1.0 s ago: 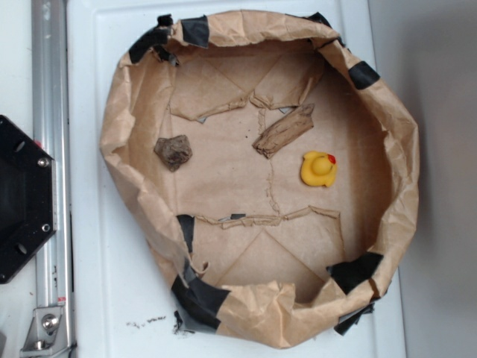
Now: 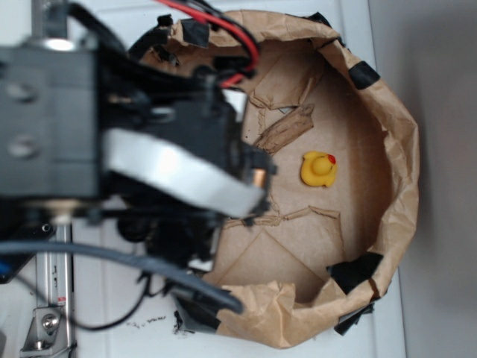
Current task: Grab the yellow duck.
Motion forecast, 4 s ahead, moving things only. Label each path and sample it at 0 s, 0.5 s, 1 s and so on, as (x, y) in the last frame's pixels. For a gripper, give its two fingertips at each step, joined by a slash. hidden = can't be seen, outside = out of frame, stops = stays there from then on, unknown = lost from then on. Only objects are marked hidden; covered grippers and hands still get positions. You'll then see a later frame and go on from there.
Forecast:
yellow rubber duck: (318, 169) hidden hidden hidden hidden (210, 174) (205, 175) hidden hidden
robot's right gripper: (229, 119)/(216, 212) (315, 126)/(296, 200) (332, 156)/(319, 220) (361, 163)/(350, 220) (301, 125)/(301, 188) (256, 108)/(261, 172) (217, 130)/(223, 194) (212, 137)/(215, 187) (233, 149)/(236, 191)

